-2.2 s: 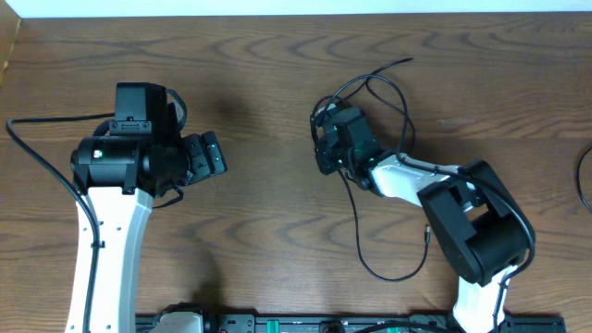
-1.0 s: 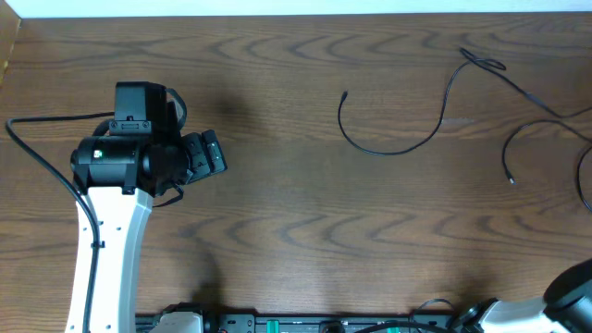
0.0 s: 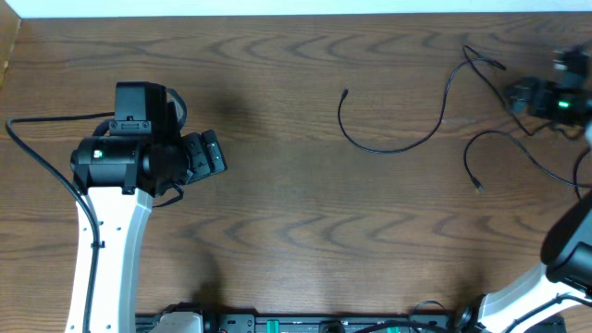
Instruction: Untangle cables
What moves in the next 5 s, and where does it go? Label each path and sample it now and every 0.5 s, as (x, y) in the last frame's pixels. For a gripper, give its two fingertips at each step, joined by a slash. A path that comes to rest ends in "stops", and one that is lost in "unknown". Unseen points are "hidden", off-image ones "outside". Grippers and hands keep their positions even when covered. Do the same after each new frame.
long black USB cable: (486, 125) (486, 125) (486, 125) (486, 125) (486, 125) (486, 125) (487, 126) (505, 135) (544, 151) (543, 167) (538, 167)
robot's right gripper: (506, 89)/(545, 98) (474, 78)/(520, 67) (451, 70)/(492, 75) (446, 72)/(481, 82) (450, 76)/(476, 85) (455, 54)/(481, 62) (453, 69)/(468, 75) (481, 61)/(481, 61) outside outside (564, 92)/outside

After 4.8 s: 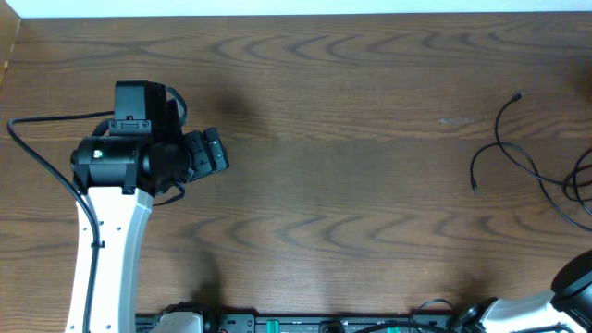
long black USB cable: (538, 167) (538, 167) (538, 167) (541, 165) (547, 154) (552, 145) (555, 141) (557, 137) stops
robot's right gripper: outside (520, 121)/(556, 153) (518, 144)/(518, 185) (533, 141)/(528, 176) (550, 142)/(546, 162) outside outside (571, 121)/(577, 162) (534, 100)/(553, 137) (460, 104)/(483, 108) (475, 115)/(475, 115)

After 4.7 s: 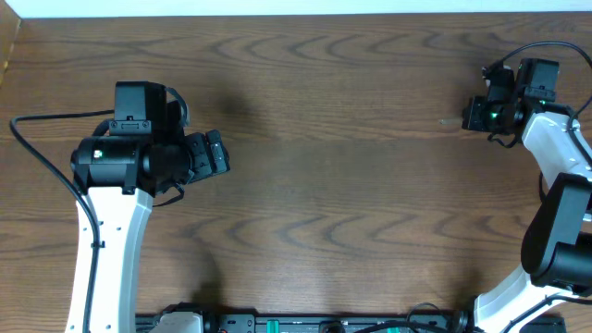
robot's left gripper: (183, 168)/(226, 155) (183, 168)/(226, 154) (183, 169)/(226, 155) (183, 171)/(226, 157) (183, 172)/(226, 158) (183, 172)/(226, 158) (183, 172)/(226, 158) (183, 171)/(226, 157) (175, 169)/(220, 155) stops
robot's right gripper: (465, 112)/(465, 112) (484, 101)/(484, 101) (493, 89)/(493, 89) (487, 111)/(487, 111) (526, 124)/(526, 124) (572, 148)/(572, 148) (580, 151)/(580, 151) (506, 109)/(542, 125) (463, 83)/(502, 89) (508, 60)/(563, 54) (546, 105)/outside

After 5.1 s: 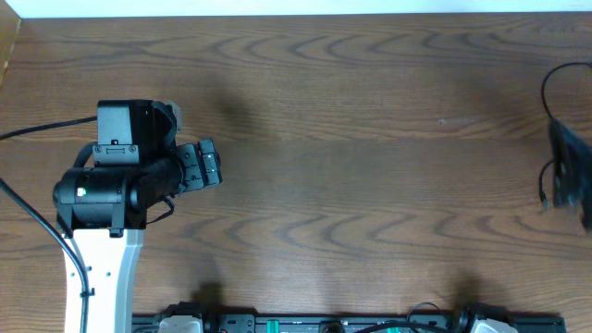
robot's right gripper: (558, 120)/outside outside outside outside (492, 220)/(576, 199) (446, 182)/(508, 162) (433, 172)/(483, 166) (434, 170)/(484, 163) (434, 173)/(483, 168) (425, 198)/(470, 198) (426, 197)/(469, 199)

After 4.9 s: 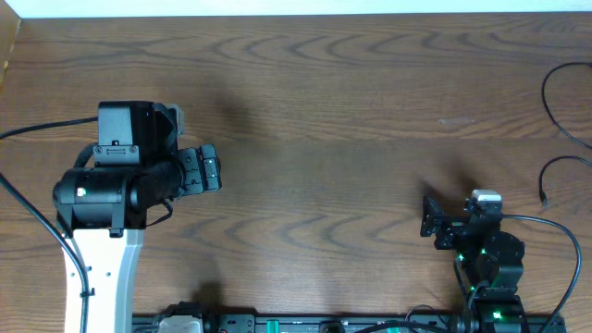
robot's left gripper: (170, 171)/(218, 164) (170, 171)/(218, 164) (170, 171)/(218, 164) (170, 171)/(217, 164) (147, 214)/(198, 204) (141, 259)/(191, 250) (161, 219)/(209, 214) (174, 174)/(218, 173) (182, 181)/(224, 182) (176, 188)/(220, 188) (173, 187)/(218, 187)
robot's right gripper: (426, 198)/(469, 199) (426, 197)/(469, 199) (434, 187)/(481, 186) (437, 186)/(485, 184) stops

